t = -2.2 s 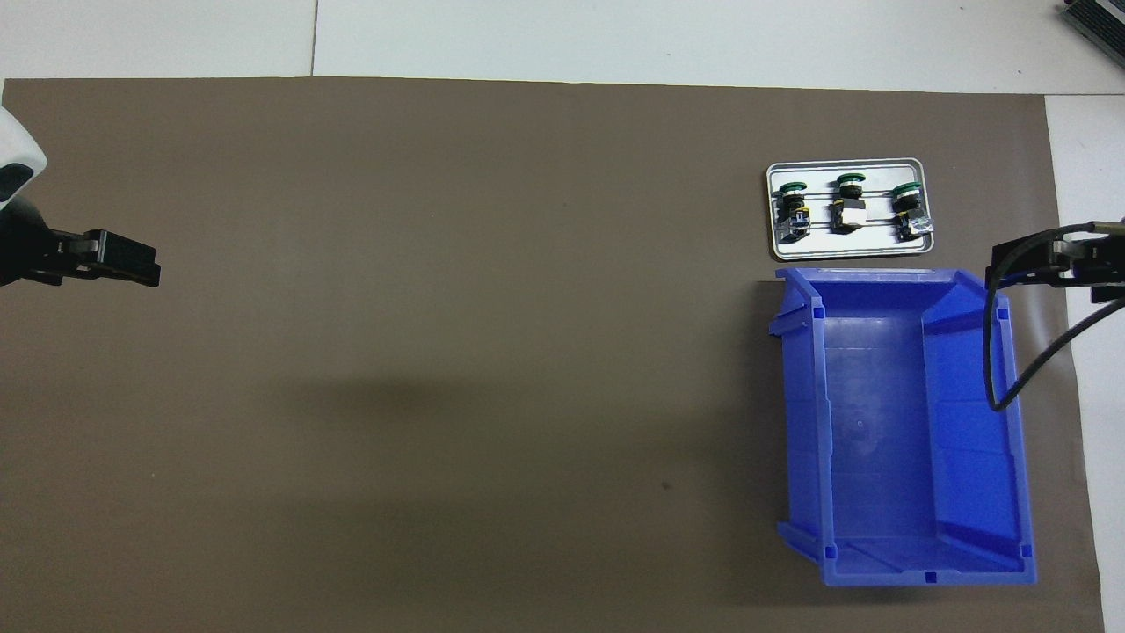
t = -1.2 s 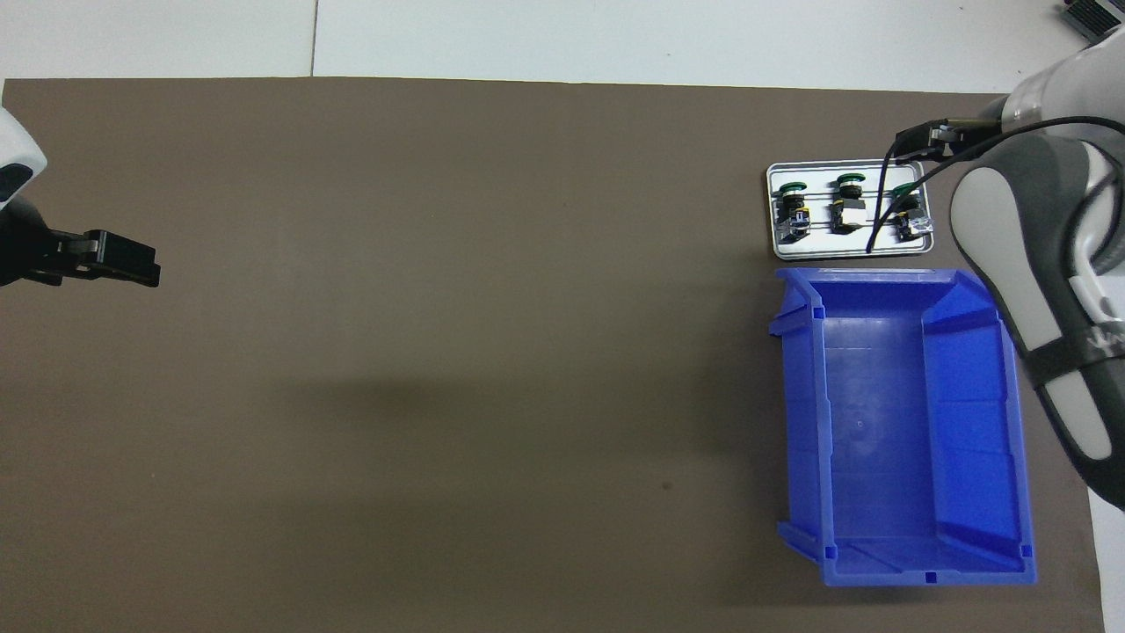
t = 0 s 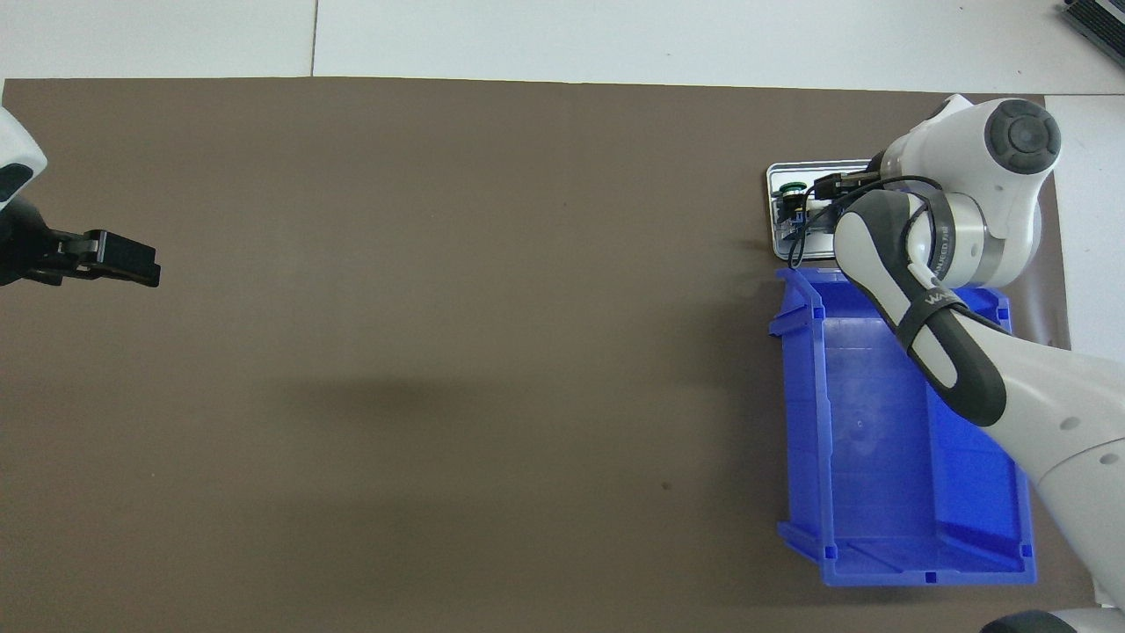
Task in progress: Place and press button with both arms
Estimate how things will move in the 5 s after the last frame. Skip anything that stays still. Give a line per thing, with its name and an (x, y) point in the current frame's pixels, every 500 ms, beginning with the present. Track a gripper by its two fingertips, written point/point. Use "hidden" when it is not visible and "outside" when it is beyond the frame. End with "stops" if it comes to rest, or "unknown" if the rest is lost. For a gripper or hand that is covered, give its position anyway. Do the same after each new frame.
green push button: hidden hidden hidden hidden hidden hidden hidden (648, 179) hidden hidden (431, 341)
robot's right gripper: (884, 186)/(827, 190) (890, 209)/(836, 215) (870, 208)/(844, 210) (875, 164)/(847, 154) (836, 160)/(813, 139) (836, 160)/(813, 139) (818, 163)/(797, 140) (653, 203)/(636, 174) (482, 274)/(483, 242) (414, 340)/(416, 313) (412, 361)/(408, 318)

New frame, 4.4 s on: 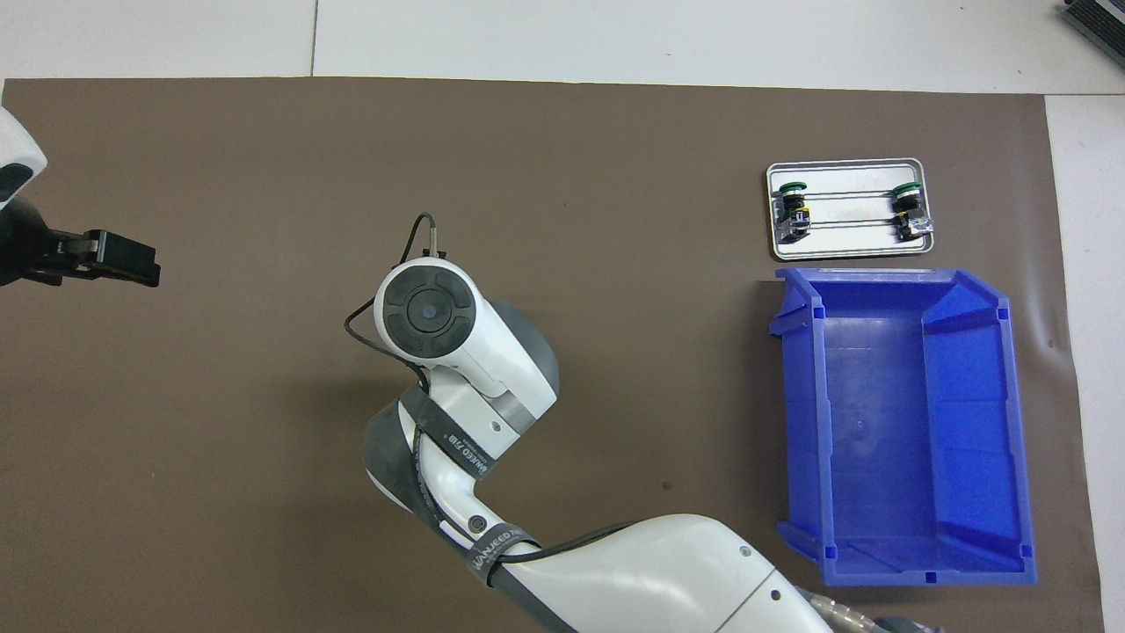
robot's left gripper: (146, 273)/(54, 273) (146, 273)/(54, 273) (148, 273)/(55, 273) (186, 271)/(95, 261) (229, 291)/(166, 238) (345, 309)/(307, 244) (393, 314)/(371, 246) (403, 337)/(390, 272) (429, 352)/(414, 290) (452, 377)/(437, 318) (455, 377)/(440, 320)
robot's right gripper: (418, 332)/(421, 304) (414, 358)/(414, 329) (433, 310)/(414, 240) (667, 198)/(624, 129) (941, 176)/(865, 123) (1090, 251)/(988, 210) outside/(1042, 265) (1121, 316)/(1018, 300) (1113, 318)/(1007, 307) stops

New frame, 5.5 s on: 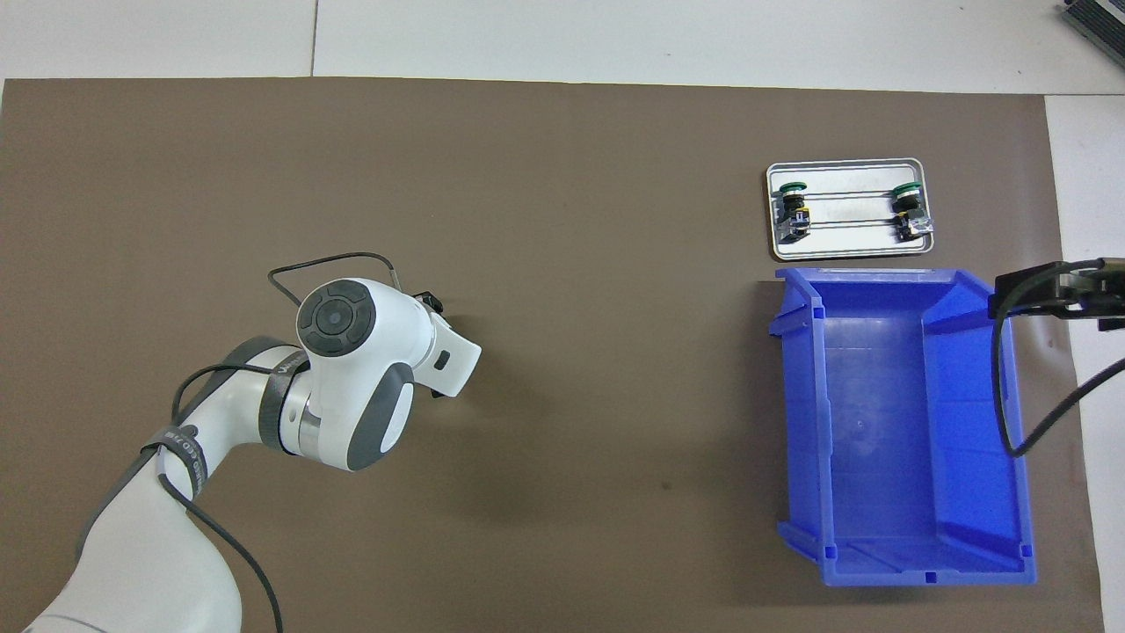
green push button: hidden hidden hidden (411, 315) (395, 318) (378, 322) (381, 328) (406, 339) (432, 351) (455, 361) (450, 367)
robot's left gripper: (454, 357)/(447, 333) (447, 342)/(440, 319) (461, 314)/(451, 293) (417, 326)/(412, 304) (406, 333)/(402, 311) (391, 334)/(387, 312) (396, 345)/(394, 321) (434, 345)/(430, 321) (464, 344)/(458, 319) (471, 370)/(466, 345) (466, 376)/(462, 351)

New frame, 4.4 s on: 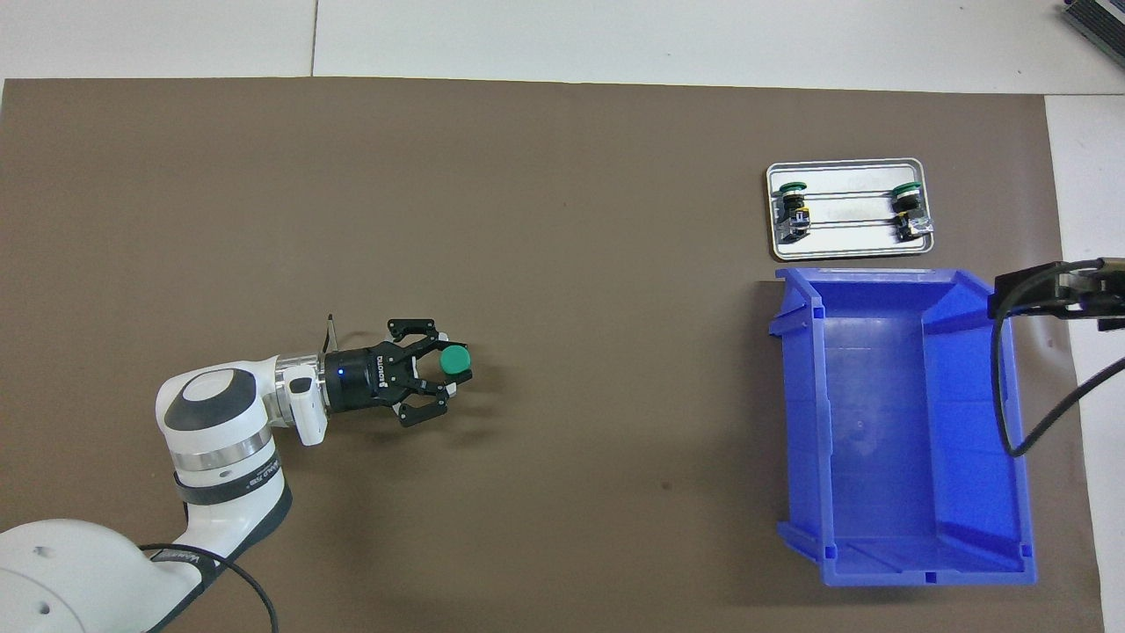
robot's left gripper: (471, 367)/(466, 342) (466, 374)/(462, 350) (466, 396)/(459, 344) (431, 387)/(424, 330) (275, 351)/(289, 295) (202, 319)/(220, 271) (280, 335)/(264, 295) (330, 351)/(263, 327) (294, 280)/(201, 279) (265, 265)/(180, 263) (343, 317)/(319, 320)
robot's right gripper: (1103, 318)/(998, 307) (1102, 318)/(998, 307) (1102, 318)/(998, 307) (1102, 318)/(998, 307) (1102, 318)/(998, 307) (1102, 318)/(998, 307) (1102, 319)/(997, 308) (1087, 320)/(986, 309) (1084, 321)/(983, 310) stops

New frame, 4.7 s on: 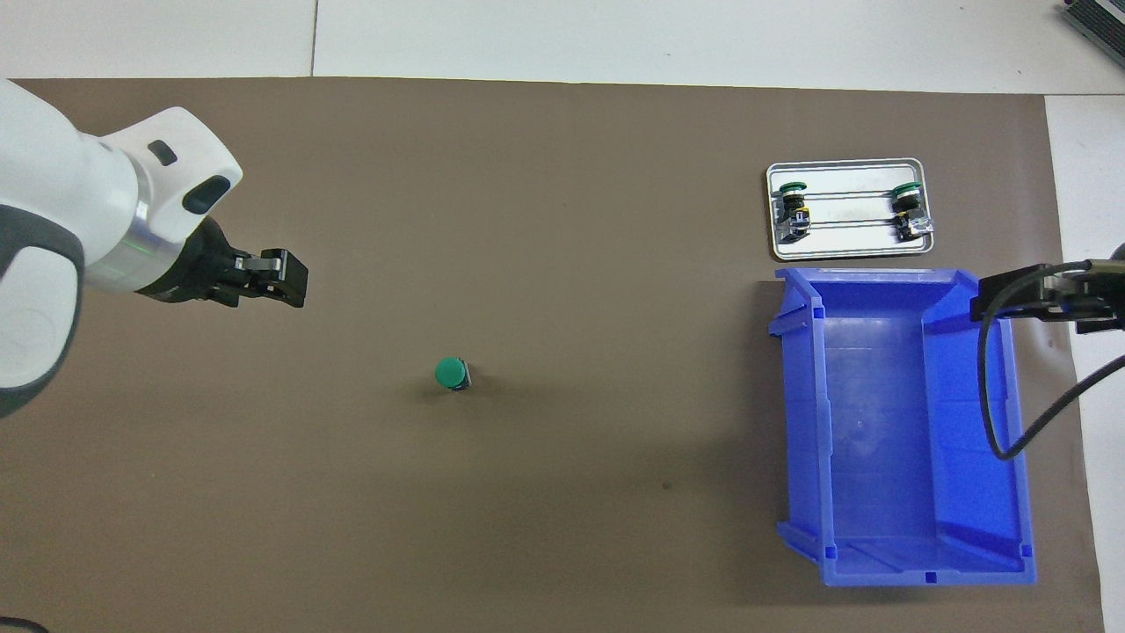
robot's left gripper: (295, 292)/(231, 293) (397, 326)/(396, 327) (422, 348)/(422, 349) (435, 361)/(434, 361) (447, 364)/(447, 364) (455, 373)/(454, 373) (459, 372)/(458, 372) (450, 372)/(449, 372) (366, 324)/(366, 324) (169, 299)/(168, 299) (84, 291)/(58, 291)
robot's right gripper: (1080, 320)/(979, 310) (1077, 320)/(976, 310) (1075, 322)/(974, 311) (1070, 313)/(971, 302) (1070, 313)/(971, 302) (1070, 313)/(971, 303) (1070, 313)/(971, 303) (1070, 313)/(971, 303) (1067, 311)/(968, 302) (850, 307)/(758, 304) (571, 353)/(494, 345)

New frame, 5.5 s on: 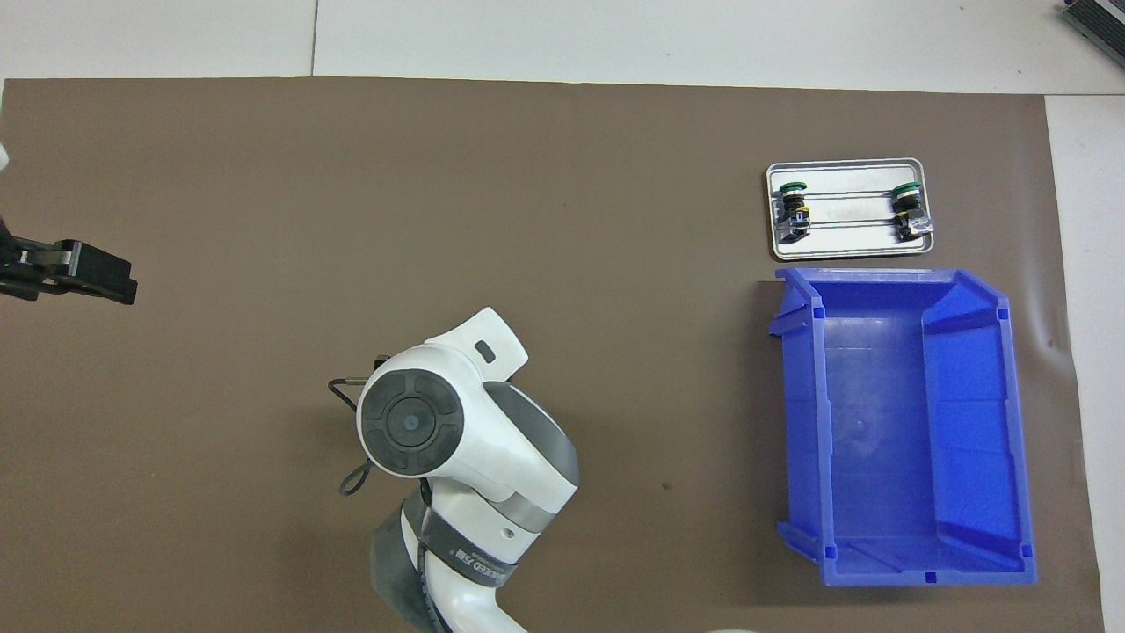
robot's left gripper: (124, 289)/(23, 287) (99, 275)/outside (104, 288)/(4, 291) (87, 283)/outside (83, 275)/outside (73, 267)/outside (56, 262)/outside (62, 273)/outside (81, 315)/outside (76, 324)/outside (75, 324)/outside
robot's right gripper: (478, 369)/(410, 363) (479, 358)/(419, 354) (473, 370)/(429, 368) (471, 356)/(445, 354) (632, 258)/(599, 253) (914, 272)/(880, 270) (921, 357)/(894, 355) (899, 381)/(872, 379) (951, 346)/(881, 338) (1078, 304)/(986, 292) outside/(1029, 280)

